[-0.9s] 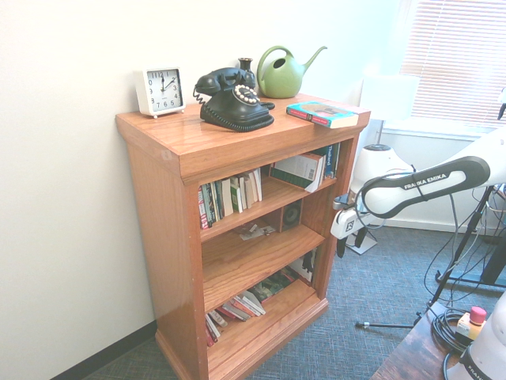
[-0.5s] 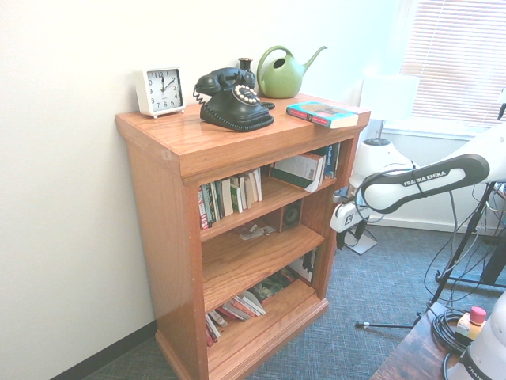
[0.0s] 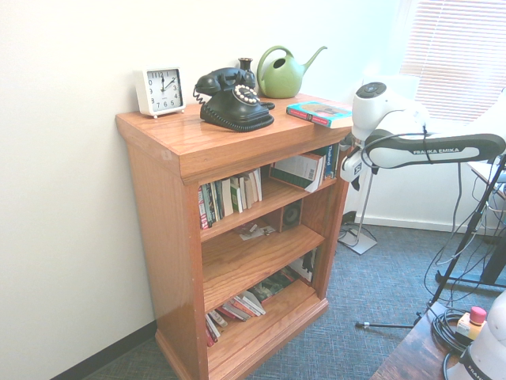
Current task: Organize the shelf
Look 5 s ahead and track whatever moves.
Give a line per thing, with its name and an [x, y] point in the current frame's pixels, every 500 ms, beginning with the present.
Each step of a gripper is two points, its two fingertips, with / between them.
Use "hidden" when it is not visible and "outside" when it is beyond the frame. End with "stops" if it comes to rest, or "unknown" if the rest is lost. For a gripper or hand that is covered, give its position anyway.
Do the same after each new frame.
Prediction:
robot gripper: [357, 190]/[375, 173] [364, 158]/[379, 137] [364, 142]/[376, 115] [358, 139]/[368, 109] [354, 135]/[362, 105] [349, 133]/[358, 104] [349, 130]/[357, 105] [349, 127]/[357, 106] [349, 123]/[353, 112] [349, 123]/[353, 113] [347, 125]/[351, 117]

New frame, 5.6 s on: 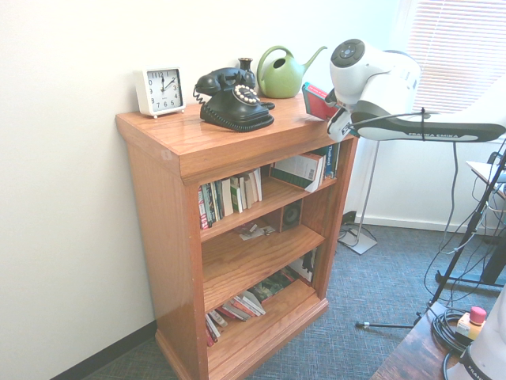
teal and red book: [327, 106] [338, 129] [348, 159] [335, 179] [318, 186] [301, 191] [294, 190] [288, 189] [282, 188] [279, 187] [276, 186]
robot gripper: [345, 127]/[349, 121] [353, 154]/[358, 148] [361, 179]/[365, 173] [346, 197]/[351, 192] [329, 205]/[334, 199] [311, 209]/[316, 204] [304, 207]/[309, 203] [297, 206]/[303, 201] [290, 204]/[296, 199] [286, 204]/[293, 199] [282, 204]/[289, 199]

